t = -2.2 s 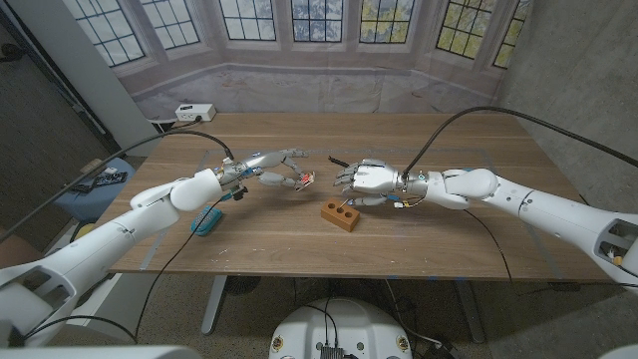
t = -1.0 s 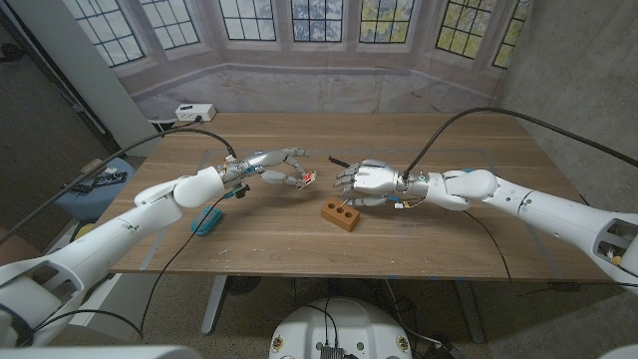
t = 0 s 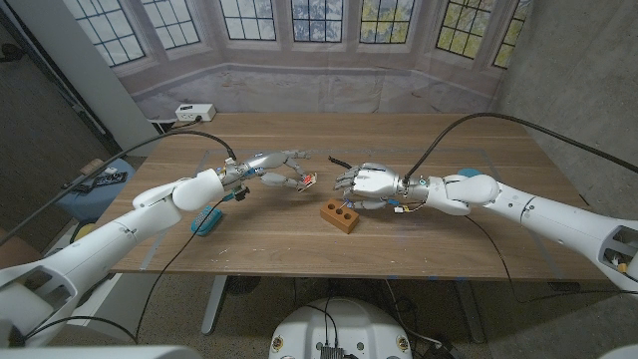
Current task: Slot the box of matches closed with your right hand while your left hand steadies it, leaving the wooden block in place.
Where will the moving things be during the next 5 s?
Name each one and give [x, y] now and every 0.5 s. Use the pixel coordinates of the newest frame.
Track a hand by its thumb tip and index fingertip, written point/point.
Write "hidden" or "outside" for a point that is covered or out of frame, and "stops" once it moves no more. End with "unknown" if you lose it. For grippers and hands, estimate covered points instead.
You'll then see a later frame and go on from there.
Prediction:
matchstick: [343, 205] [344, 205] [344, 205] [344, 204] [343, 203] [343, 201] [344, 199] [344, 194] [344, 190] [345, 186] [345, 182]
right robot hand: [347, 204]/[345, 199] [346, 204]/[346, 200] [346, 205]/[346, 200] [346, 204]/[346, 199] [346, 203]/[347, 198] [346, 202]/[347, 197] [346, 200]/[348, 195] [347, 196]/[349, 191] [348, 193]/[350, 188] [349, 189]/[351, 184] [350, 185]/[352, 180]

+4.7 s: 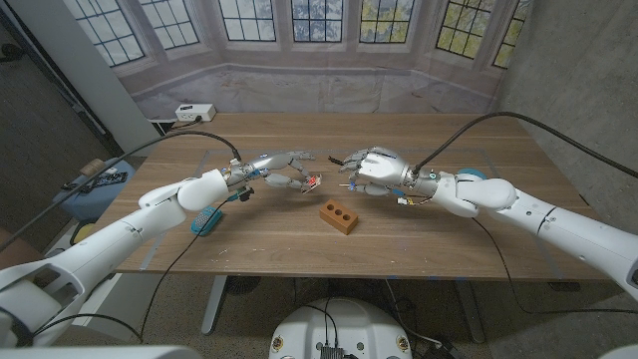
matchstick: [345, 184] [346, 180] [345, 176] [344, 173] [344, 171] [344, 169] stops
right robot hand: [350, 187]/[352, 182] [351, 183]/[353, 178] [350, 179]/[352, 174] [349, 176]/[352, 171] [349, 174]/[352, 169] [349, 172]/[351, 167] [348, 168]/[351, 163] stops

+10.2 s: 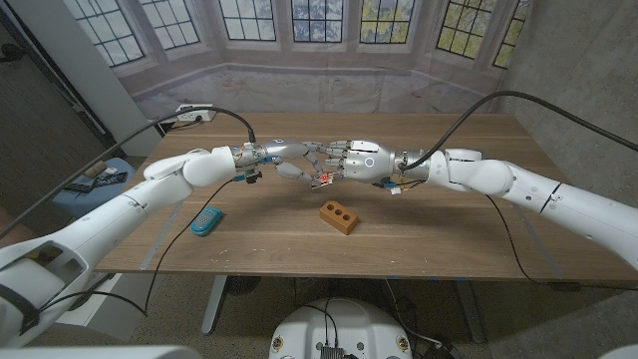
matchstick: hidden [297, 190] [283, 197] stops

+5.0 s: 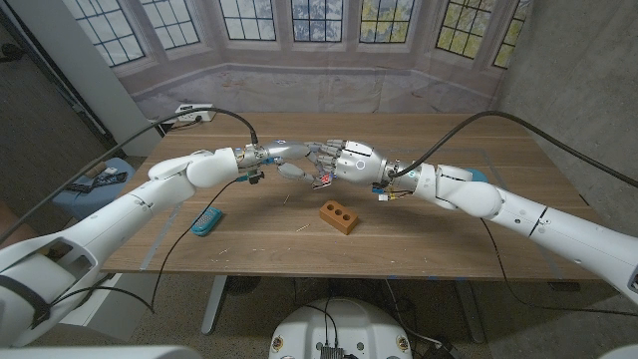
right robot hand: [332, 177]/[327, 172] [332, 176]/[324, 170] [334, 173]/[321, 167] [337, 170]/[324, 161] [343, 166]/[328, 154] [346, 161]/[332, 149] [349, 158]/[337, 145] [351, 153]/[340, 139] [348, 151]/[342, 136] stops

